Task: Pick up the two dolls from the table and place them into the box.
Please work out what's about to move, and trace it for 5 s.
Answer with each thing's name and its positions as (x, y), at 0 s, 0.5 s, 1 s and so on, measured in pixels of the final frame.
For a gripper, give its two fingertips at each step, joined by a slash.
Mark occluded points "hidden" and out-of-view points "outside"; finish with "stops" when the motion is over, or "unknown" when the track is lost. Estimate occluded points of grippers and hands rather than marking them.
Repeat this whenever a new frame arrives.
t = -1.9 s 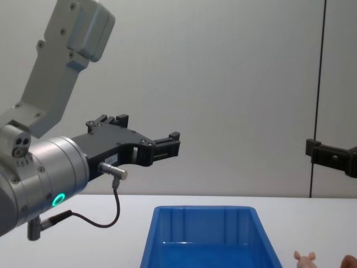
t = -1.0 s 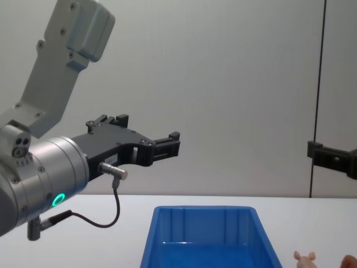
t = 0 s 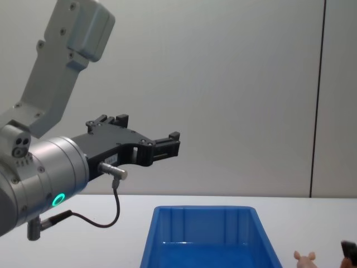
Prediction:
brown toy lion: (351, 264) (351, 264) (351, 264) (349, 239) (334, 208) (288, 187) hidden hidden hidden hidden hidden
right gripper: (346, 249)/(356, 228) outside outside outside (334, 216)/(346, 205) (285, 195)/(305, 183) (244, 221)/(272, 204) (230, 237)/(268, 215) (260, 239)/(302, 217) (291, 258)/(336, 240) outside

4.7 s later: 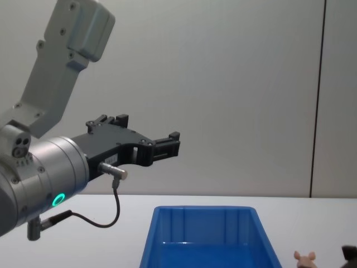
pink toy pig: (306, 264) (306, 264) (306, 263) (307, 254) (304, 223) (268, 235) (233, 246) (204, 256) stops
left gripper: (123, 121)/(175, 142) (123, 121)/(175, 142) (123, 121)/(175, 142) (123, 121)/(175, 142) (123, 121)/(175, 142) (123, 121)/(175, 142) (123, 121)/(175, 142) (121, 123)/(172, 144) (107, 132)/(158, 154) (93, 142)/(144, 164) (75, 186)/(123, 209)
right gripper: (301, 267)/(347, 253) outside outside outside (299, 232)/(320, 223) (272, 224)/(299, 213) (246, 215)/(279, 202) (229, 207)/(266, 192) (250, 199)/(287, 185) (271, 191)/(308, 177) (277, 189)/(314, 175)

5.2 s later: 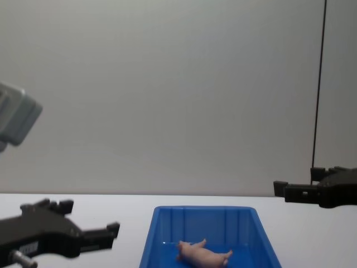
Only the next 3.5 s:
blue toy: hidden hidden hidden hidden (98, 265) (101, 232) (141, 201) (191, 188)
left gripper: (68, 207)/(114, 231) (72, 238)/(118, 251) (77, 264)/(122, 267) (84, 267)/(118, 267) (91, 264)/(110, 267) (95, 227)/(113, 237) (133, 179)/(155, 194) (180, 146)/(208, 164)

